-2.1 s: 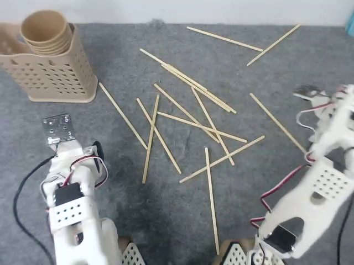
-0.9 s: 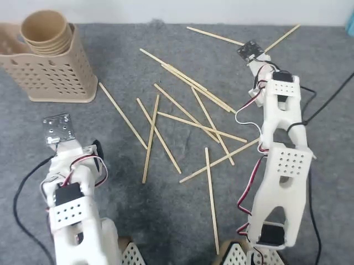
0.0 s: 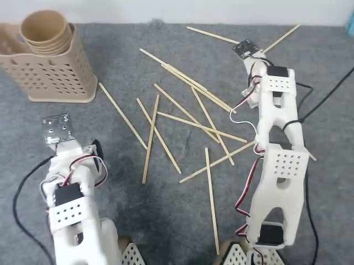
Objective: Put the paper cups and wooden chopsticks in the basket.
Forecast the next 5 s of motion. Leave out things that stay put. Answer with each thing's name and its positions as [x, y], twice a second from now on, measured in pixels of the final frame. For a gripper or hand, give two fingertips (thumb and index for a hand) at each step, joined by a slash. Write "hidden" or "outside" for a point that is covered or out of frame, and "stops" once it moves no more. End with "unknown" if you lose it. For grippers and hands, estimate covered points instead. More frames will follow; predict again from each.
wooden chopstick: [284, 128] [283, 132] [284, 137] [277, 110] [268, 89] [270, 60] [276, 31] [282, 30] [294, 43] [301, 51] [320, 48]
wooden chopstick: [274, 45] [274, 45] [274, 45] [274, 45] [274, 45] [274, 45] [274, 45] [274, 45] [274, 46] [280, 49] [306, 62]
right gripper: [263, 113]/[272, 106] [261, 112]/[267, 108] [262, 112]/[266, 110] [270, 84]/[274, 83] [272, 58]/[277, 59] [281, 29]/[285, 29] [291, 0]/[297, 0] [301, 6]/[306, 7] [325, 27]/[330, 31] [331, 42]/[336, 45] [344, 31]/[348, 33]
human hand: outside outside outside outside outside [314, 259]/[316, 236] [285, 243]/[324, 213] [282, 240]/[308, 219] outside outside outside

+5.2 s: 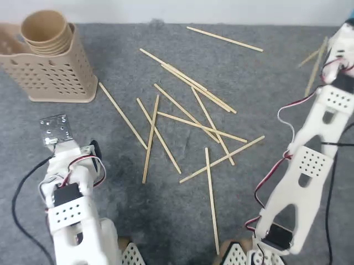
wooden chopstick: [327, 46] hidden hidden hidden [353, 64] [353, 55] [353, 67] [350, 103] stops
wooden chopstick: [316, 67] hidden [331, 73] [331, 73] [331, 73] [331, 73] [331, 73] hidden hidden [330, 75] [305, 83]
right gripper: [349, 26]/[353, 29] [353, 32]/[353, 38] outside outside outside [336, 57]/[341, 62] [322, 60]/[326, 62] [330, 54]/[337, 59] [322, 71]/[332, 77] [318, 87]/[325, 91] [296, 93]/[301, 95]

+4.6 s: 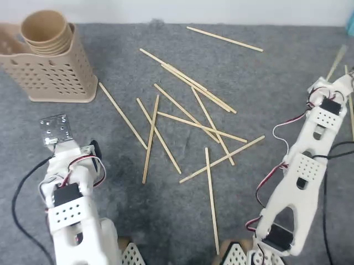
wooden chopstick: [330, 75] [299, 85] [294, 70] [288, 87] [282, 105] [275, 122] [274, 122] [275, 114] hidden [273, 116] [274, 89]
right gripper: [319, 89]/[324, 93] [290, 93]/[295, 96] [288, 84]/[293, 86] [288, 95]/[294, 96] [288, 105]/[296, 107] [288, 115]/[297, 117] [281, 103]/[290, 104] [277, 90]/[285, 91] [277, 98]/[283, 99] [280, 91]/[285, 93] [291, 60]/[296, 62]

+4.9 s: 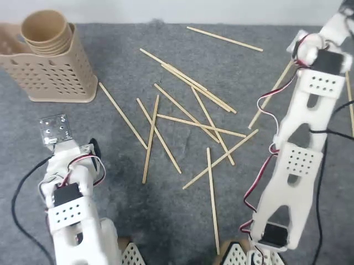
wooden chopstick: [273, 92] [275, 79] [303, 80] [323, 93] [321, 94] [309, 65] [297, 46] [284, 30] [283, 28] [290, 33] [297, 39]
right gripper: [288, 63]/[293, 66] [303, 46]/[308, 49] [340, 45]/[345, 49] outside outside [342, 29]/[347, 32] [325, 18]/[330, 21] [304, 6]/[309, 7] [302, 6]/[307, 7] [311, 15]/[316, 16] [320, 24]/[325, 26]

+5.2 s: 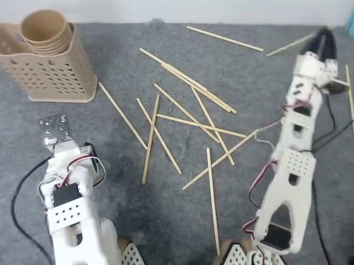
wooden chopstick: [300, 41] hidden hidden hidden hidden hidden hidden hidden [341, 82] hidden [332, 77]
right gripper: [324, 28]/[329, 30] outside outside outside outside outside outside [330, 97]/[334, 99] [310, 92]/[314, 94] [313, 96]/[317, 99] [311, 94]/[315, 98]

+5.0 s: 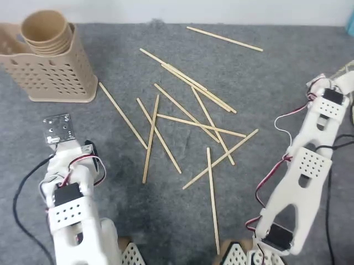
wooden chopstick: [332, 77] [327, 72] [299, 55] [279, 55] [268, 60] [236, 74] [212, 85] [199, 82] [190, 74] [197, 68] [205, 79]
wooden chopstick: [225, 39] [225, 39] [225, 39] [225, 39] [221, 41] [205, 56] [183, 70] [176, 71] stops
wooden chopstick: [173, 70] [173, 70] [173, 70] [173, 70] [173, 70] [173, 70] [173, 70] [170, 71] [165, 75] stops
right gripper: [311, 94]/[315, 98] [314, 93]/[319, 95] [304, 86]/[308, 85] [295, 85]/[300, 83] [288, 85]/[292, 82] [263, 97]/[266, 93] [241, 105]/[244, 101] [227, 101]/[231, 97] [219, 96]/[223, 92] [223, 93]/[227, 90] [235, 100]/[238, 96]

